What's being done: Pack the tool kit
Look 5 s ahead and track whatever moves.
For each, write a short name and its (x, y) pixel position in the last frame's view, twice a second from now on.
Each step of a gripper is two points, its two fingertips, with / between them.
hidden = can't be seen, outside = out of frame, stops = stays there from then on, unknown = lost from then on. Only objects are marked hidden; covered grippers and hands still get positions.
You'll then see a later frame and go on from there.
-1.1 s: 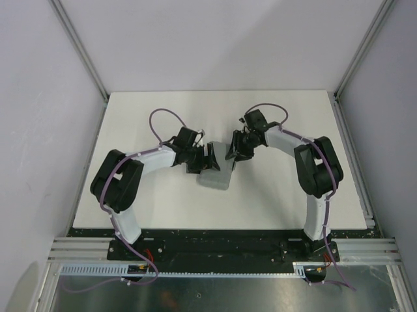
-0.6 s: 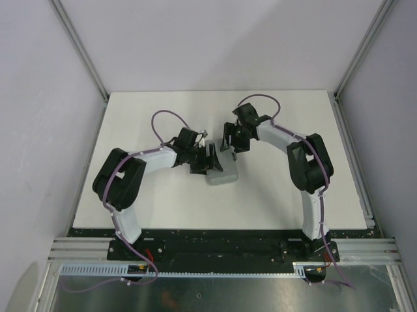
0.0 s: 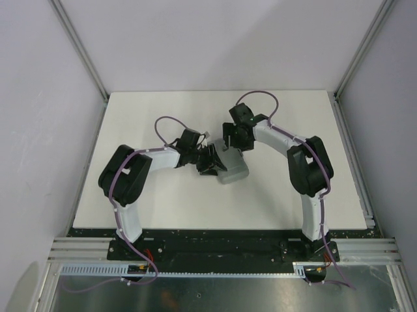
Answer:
robot's right gripper: (225, 151)/(241, 151) (229, 156)/(242, 156) (230, 156)/(242, 154) (232, 155)/(237, 154) (229, 158)/(244, 153) (232, 155)/(246, 151) (232, 155)/(241, 153) (230, 156)/(239, 154) (226, 155)/(235, 153) (226, 153)/(234, 150) (222, 151)/(231, 149)

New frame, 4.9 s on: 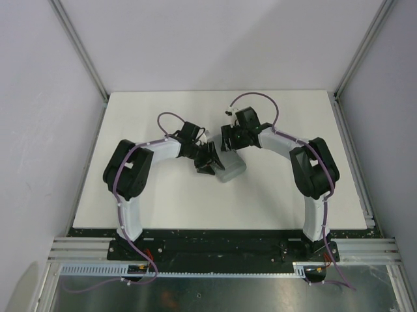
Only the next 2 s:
gray tool kit case: (225, 159) (223, 159) (221, 158) (217, 153) (214, 150)
robot's left gripper: (215, 173)/(223, 169) (214, 173)/(222, 169) (209, 174)/(220, 168) (186, 159)/(205, 154) (141, 146)/(164, 142)
robot's right gripper: (222, 151)/(232, 149) (226, 148)/(226, 148) (224, 150)/(228, 149) (248, 134)/(269, 136) (310, 137)/(333, 149)

